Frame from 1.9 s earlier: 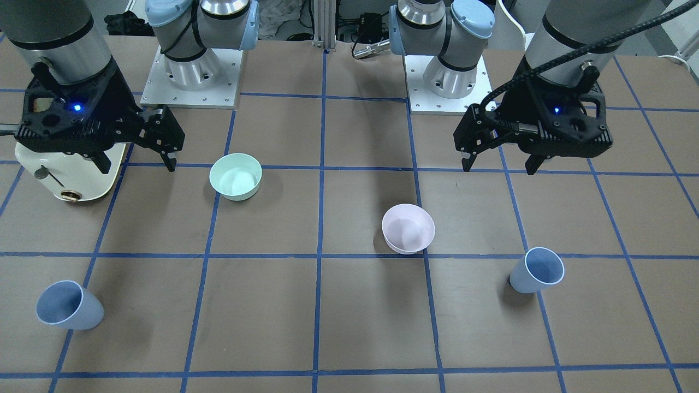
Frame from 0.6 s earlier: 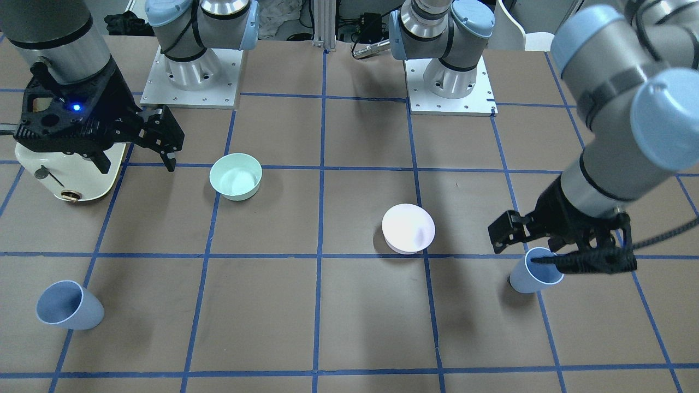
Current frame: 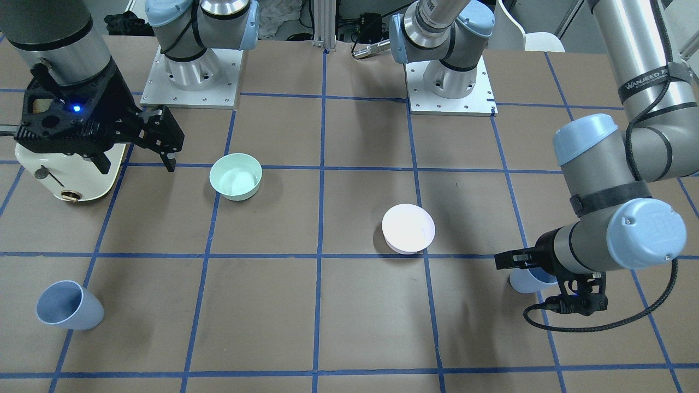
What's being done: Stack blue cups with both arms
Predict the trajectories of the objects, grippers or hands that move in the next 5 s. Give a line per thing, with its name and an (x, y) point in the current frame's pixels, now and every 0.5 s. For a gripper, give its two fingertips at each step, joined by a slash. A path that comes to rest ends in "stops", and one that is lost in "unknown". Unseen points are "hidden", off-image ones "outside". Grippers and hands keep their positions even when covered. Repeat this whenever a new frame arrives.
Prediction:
blue cup: (536, 271) (537, 272) (537, 273) (501, 278) (429, 285) (358, 292) (332, 295) (322, 296) (315, 297) stops
robot's left gripper: (544, 260)/(501, 264) (533, 259)/(504, 262) (527, 267)/(524, 267) (493, 275)/(491, 275) (385, 290)/(382, 290) (320, 290)/(318, 290) (307, 286)/(304, 285) (314, 287)/(293, 285) (355, 285)/(305, 278) (445, 247)/(386, 240) (485, 211)/(426, 208)
robot's right gripper: (171, 168)/(111, 170) (172, 169)/(112, 170) (172, 168)/(112, 170) (171, 169)/(111, 170) (170, 169)/(110, 170) (169, 169)/(109, 170) (170, 169)/(110, 170) (168, 170)/(108, 171) (140, 184)/(78, 183) (86, 237)/(29, 235) (41, 280)/outside

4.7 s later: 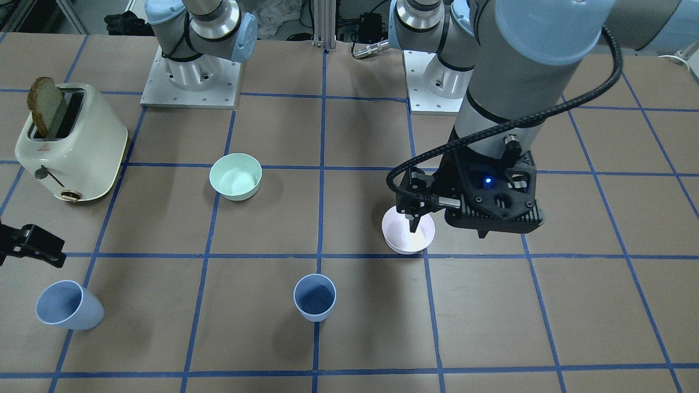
blue cup: (69, 306) (69, 306) (68, 305) (66, 304) (64, 303) (87, 296) (155, 288) (230, 285) (300, 283) (310, 285) (314, 288)
robot's left gripper: (475, 233)/(414, 228) (484, 195)/(427, 192) (488, 183)/(432, 180) (490, 181)/(433, 179) stops
robot's right gripper: (60, 261)/(4, 259) (42, 289)/outside (53, 295)/(7, 296) (60, 299)/(22, 300) (46, 302)/(39, 302) (39, 297)/(37, 297) (134, 285)/(131, 285) (235, 279)/(232, 278) (277, 275)/(275, 275) (284, 278)/(282, 277) (290, 279)/(288, 278)

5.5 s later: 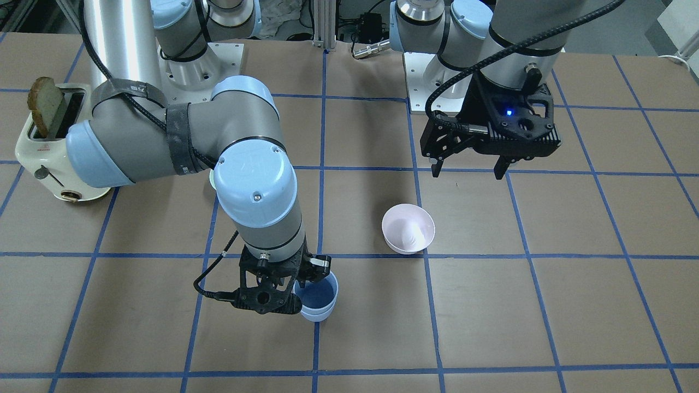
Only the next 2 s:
robot's right gripper: (296, 281)/(287, 280) (251, 292)/(204, 287) (183, 225)/(121, 218) (185, 183)/(125, 176) (191, 184)/(132, 178)

